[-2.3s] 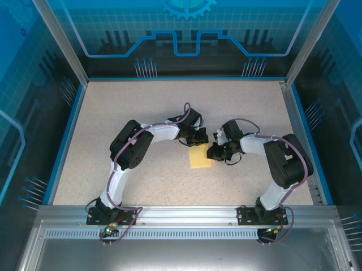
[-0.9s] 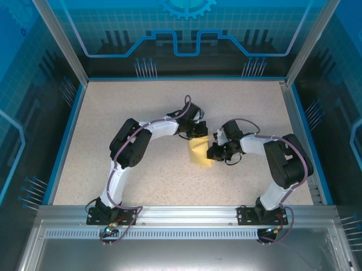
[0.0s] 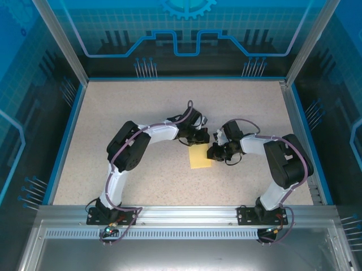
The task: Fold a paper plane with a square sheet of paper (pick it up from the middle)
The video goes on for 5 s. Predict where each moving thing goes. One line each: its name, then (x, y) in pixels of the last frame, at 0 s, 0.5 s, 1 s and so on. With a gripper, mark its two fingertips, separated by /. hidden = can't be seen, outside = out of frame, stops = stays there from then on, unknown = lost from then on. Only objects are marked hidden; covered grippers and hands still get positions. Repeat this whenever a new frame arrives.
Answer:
yellow folded paper: (199, 149) (199, 149) (199, 149) (199, 149) (199, 149) (193, 154) (187, 161) (186, 163) (188, 161) stops
robot's left gripper: (208, 142)/(208, 142) (208, 144)/(208, 144) (209, 141)/(209, 141) (205, 134)/(205, 134) (203, 130)/(203, 129) (188, 113)/(191, 112) (161, 127)/(170, 123) (152, 153)/(164, 145) (163, 163)/(175, 157) (169, 172)/(182, 165) (171, 177)/(184, 171)
robot's right gripper: (207, 158)/(208, 158) (207, 158)/(208, 159) (207, 158)/(208, 159) (207, 158)/(208, 159) (207, 158)/(208, 159) (202, 163)/(203, 163) (190, 158)/(194, 159) (183, 150)/(187, 150) (191, 147)/(195, 147) (192, 147)/(198, 148) (193, 148)/(198, 149)

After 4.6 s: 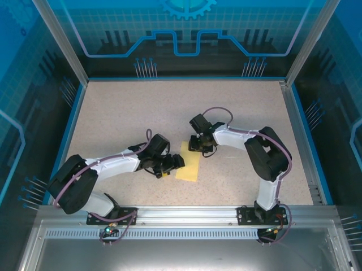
robot's left gripper: (169, 173)/(182, 167) (171, 178)/(185, 173) (175, 177)/(187, 171) (174, 178)/(186, 172) (176, 176)/(187, 170) (179, 173)/(190, 168) (184, 164)/(193, 161) (185, 171)/(191, 169) (190, 168)/(195, 166) (191, 165)/(194, 164) (191, 164)/(192, 164)
robot's right gripper: (192, 149)/(198, 150) (193, 148)/(198, 149) (193, 148)/(198, 149) (193, 148)/(198, 149) (193, 148)/(198, 149) (193, 148)/(198, 150) (193, 148)/(198, 149) (193, 148)/(198, 149) (192, 148)/(197, 149) (196, 146)/(201, 147) (196, 160)/(200, 161)

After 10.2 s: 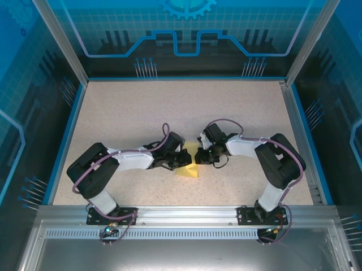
robot's left gripper: (189, 162)/(191, 162) (187, 164)/(188, 164) (187, 161)/(188, 161) (185, 162)/(185, 162) (182, 160)/(182, 160) (182, 157)/(184, 157) (186, 163)/(187, 163) stops
robot's right gripper: (196, 163)/(197, 163) (196, 163)/(197, 163) (197, 163)/(197, 163) (196, 163)/(197, 163) (196, 163)/(197, 163) (196, 163)/(197, 163) (196, 163)/(197, 163) (195, 160)/(196, 160) (192, 170)/(193, 170) (195, 175)/(195, 175) (195, 175)/(196, 175)

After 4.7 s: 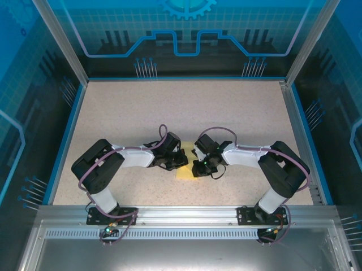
robot's left gripper: (186, 164)/(186, 164) (186, 164)/(187, 164) (186, 164)/(187, 163) (186, 164)/(187, 163) (186, 164)/(187, 163) (187, 163)/(187, 163) (187, 163)/(187, 163) (187, 163)/(188, 163) (192, 170)/(192, 170) (192, 171)/(193, 171) (189, 166)/(189, 165)
robot's right gripper: (195, 175)/(196, 175) (195, 174)/(196, 174) (196, 178)/(196, 178) (196, 176)/(197, 175) (194, 173)/(194, 173) (201, 179)/(202, 179) (195, 172)/(196, 172) (197, 174)/(198, 174) stops

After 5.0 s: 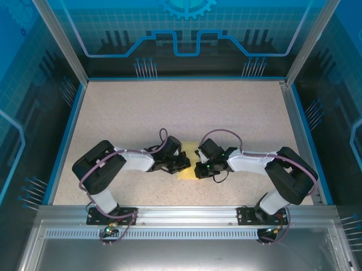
yellow folded paper: (188, 160) (188, 160) (188, 160) (189, 160) (189, 160) (189, 160) (189, 160) (189, 160) (189, 160) (189, 159) (186, 151)
robot's left gripper: (189, 166)/(189, 165) (185, 161)/(185, 161) (175, 155)/(176, 155) (170, 153)/(175, 150) (178, 163)/(183, 160) (181, 165)/(185, 162) (182, 164)/(187, 161) (183, 164)/(188, 160) (187, 161)/(190, 159) (188, 161)/(189, 160) (186, 156)/(187, 156)
robot's right gripper: (198, 175)/(198, 175) (198, 175)/(198, 175) (198, 175)/(198, 175) (195, 164)/(197, 163) (195, 161)/(198, 161) (197, 161)/(200, 161) (198, 161)/(200, 161) (197, 161)/(200, 161) (198, 161)/(200, 161) (198, 160)/(200, 161) (208, 144)/(221, 146)

